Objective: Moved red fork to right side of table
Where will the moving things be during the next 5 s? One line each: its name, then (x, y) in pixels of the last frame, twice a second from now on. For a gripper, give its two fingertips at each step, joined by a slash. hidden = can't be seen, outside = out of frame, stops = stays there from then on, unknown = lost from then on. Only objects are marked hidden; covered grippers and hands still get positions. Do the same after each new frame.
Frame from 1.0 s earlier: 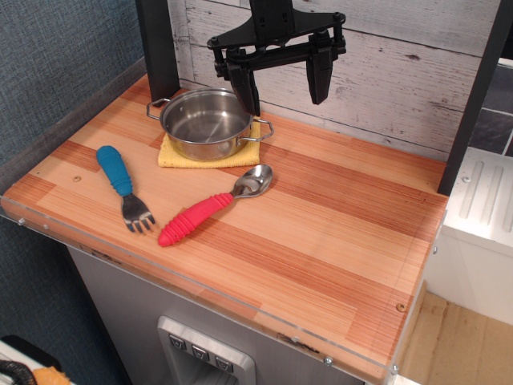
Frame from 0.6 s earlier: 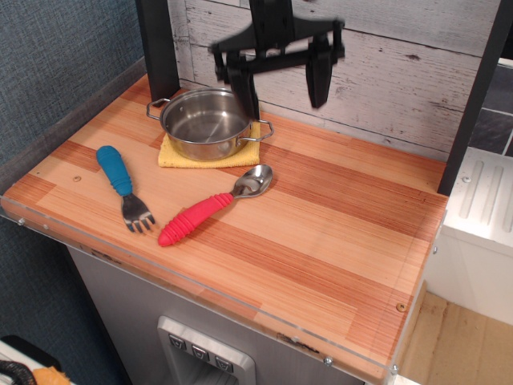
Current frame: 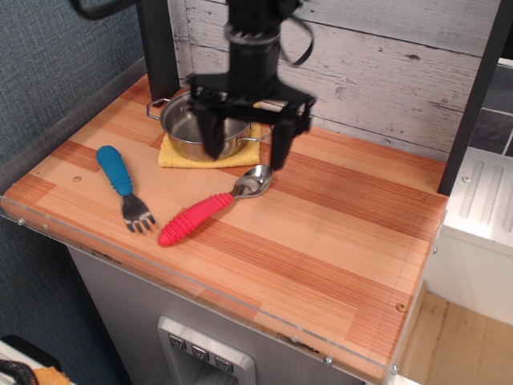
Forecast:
red-handled spoon: (216, 204) (216, 204) (216, 204) (216, 204) (214, 203) (223, 200) (239, 197) (270, 209) (301, 221) (319, 237) (327, 241)
black robot gripper: (215, 157)/(277, 168) (176, 178)/(229, 197) (174, 191)/(217, 213) (187, 204)/(226, 229) (193, 209)/(213, 225) (203, 207)/(223, 223) (217, 204)/(239, 221) (248, 219)/(273, 234) (280, 236)/(309, 249) (298, 253)/(329, 264) (302, 256)/(350, 270)

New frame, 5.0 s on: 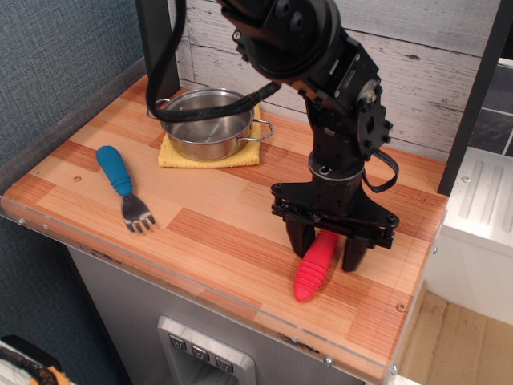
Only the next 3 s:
black robot gripper: (302, 256)/(350, 270) (286, 239)/(348, 257) (276, 180)/(343, 198) (224, 137)/(282, 152) (200, 106)/(257, 119) stops

